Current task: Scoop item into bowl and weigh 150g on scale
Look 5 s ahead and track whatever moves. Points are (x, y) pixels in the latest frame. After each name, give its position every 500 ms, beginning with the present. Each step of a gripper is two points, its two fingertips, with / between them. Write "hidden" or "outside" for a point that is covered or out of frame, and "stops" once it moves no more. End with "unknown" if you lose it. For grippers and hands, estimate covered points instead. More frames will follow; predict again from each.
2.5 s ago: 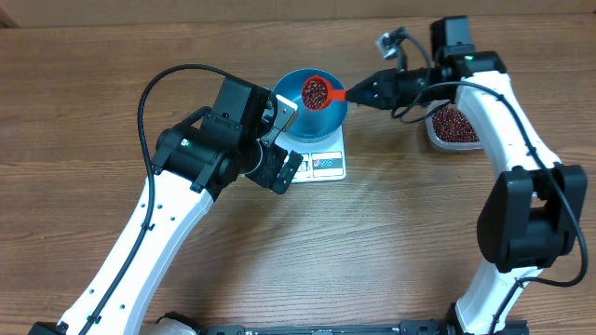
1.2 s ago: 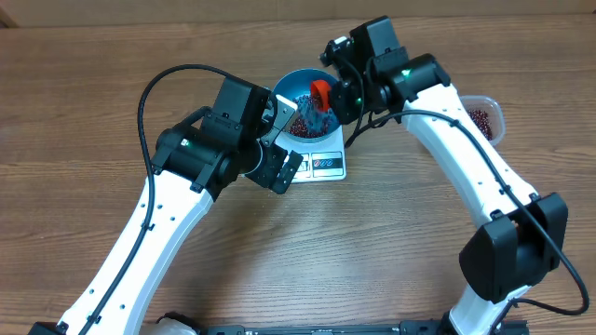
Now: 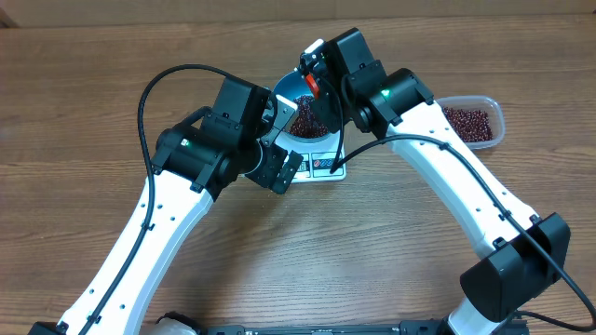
orange measuring scoop: (315, 87) (367, 77) (455, 86) (473, 131) (460, 131) (458, 129) (456, 127) (455, 125) (455, 127) (456, 129) (462, 129)
robot's right gripper: (329, 98)/(329, 98) (353, 86)/(353, 86) (487, 95)/(487, 95) (478, 125)/(478, 125) (459, 131)/(459, 131) (448, 129)/(448, 129) (461, 126)/(461, 126) (456, 131)/(456, 131) (467, 135)/(467, 135) (468, 138)/(468, 138) (476, 139)/(476, 139)

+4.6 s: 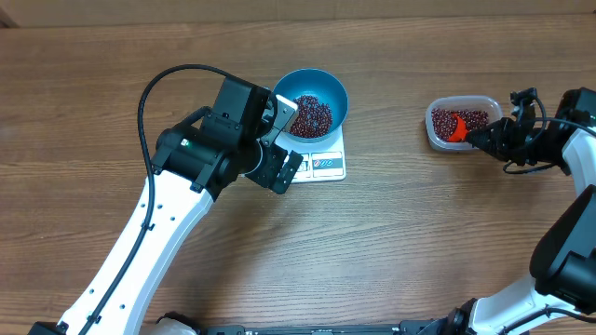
orange measuring scoop: (456, 129) (463, 128) (461, 122) (470, 117) (469, 103) (424, 93) (360, 95) (323, 94) (327, 89) (323, 93) (318, 95)
robot's right gripper: (468, 138)/(468, 138) (478, 139)/(478, 139) (481, 132)/(481, 132) (493, 132)/(493, 132) (493, 120)/(493, 120) (441, 105)/(441, 105) (371, 90)/(371, 90) (339, 105)/(339, 105) (342, 97)/(342, 97) (336, 104)/(336, 104) (329, 108)/(329, 108)

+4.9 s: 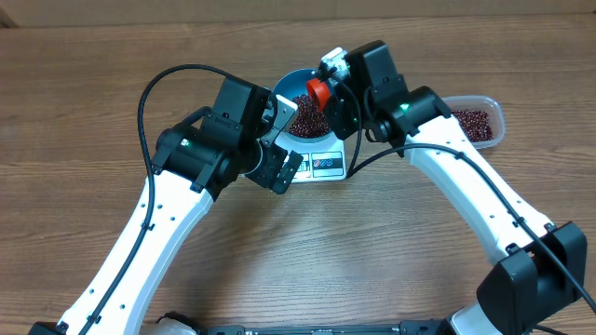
orange measuring scoop: (319, 94) (314, 98) (311, 102) (314, 100) (391, 64) (447, 86) (490, 109) (479, 126) (466, 130) (455, 128) (455, 127)
robot's right gripper: (331, 106)/(331, 106) (327, 109)/(327, 109) (326, 113)/(326, 113) (329, 110)/(329, 110) (409, 80)/(409, 80) (505, 108)/(505, 108) (491, 118)/(491, 118) (482, 128)/(482, 128) (464, 132)/(464, 132) (445, 131)/(445, 131) (460, 130)/(460, 130)

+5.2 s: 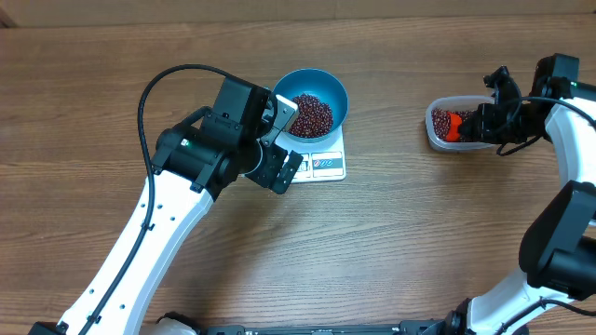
orange measuring scoop: (455, 127) (452, 126) (453, 126) (455, 128) (461, 129) (464, 122) (463, 118) (459, 113) (440, 104) (366, 89) (333, 81)
robot's right gripper: (460, 130)/(461, 130) (454, 130)/(455, 130) (457, 133)/(457, 133) (466, 139)/(466, 139) (476, 140)/(476, 140) (486, 134)/(486, 134) (484, 132)/(484, 132) (484, 129)/(484, 129) (464, 121)/(464, 121) (396, 91)/(396, 91) (345, 95)/(345, 95)

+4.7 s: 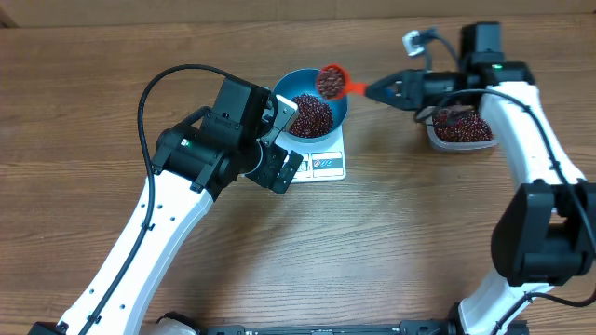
orange measuring scoop: (337, 83) (330, 80) (324, 91) (325, 93) (325, 90) (322, 86) (324, 86) (324, 86) (322, 85) (317, 88) (318, 90)
robot's right gripper: (366, 92)/(366, 92) (348, 88)/(348, 88) (337, 99)/(337, 99) (341, 98)/(341, 98) (339, 97)/(339, 97) (336, 95)/(336, 95) (337, 95)/(337, 95) (336, 99)/(336, 99) (337, 96)/(337, 96) (333, 102)/(333, 102) (332, 101)/(332, 101)

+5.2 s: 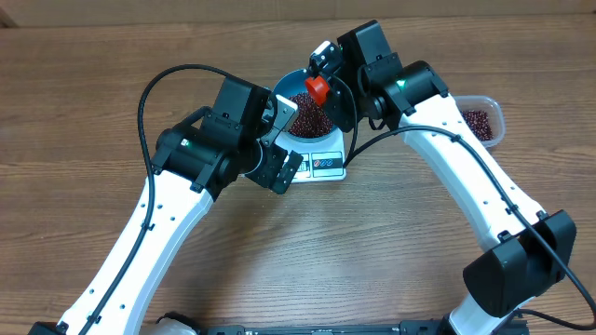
orange measuring scoop: (319, 90) (436, 73) (457, 102) (461, 122) (451, 126) (448, 121) (451, 120) (456, 116) (454, 111) (394, 91) (342, 89)
robot's right gripper: (335, 101)/(335, 101) (443, 86)/(443, 86) (479, 109)/(479, 109) (465, 125)/(465, 125) (445, 126)/(445, 126) (452, 123)/(452, 123) (463, 128)/(463, 128) (475, 133)/(475, 133) (477, 123)/(477, 123) (421, 94)/(421, 94) (354, 104)/(354, 104)

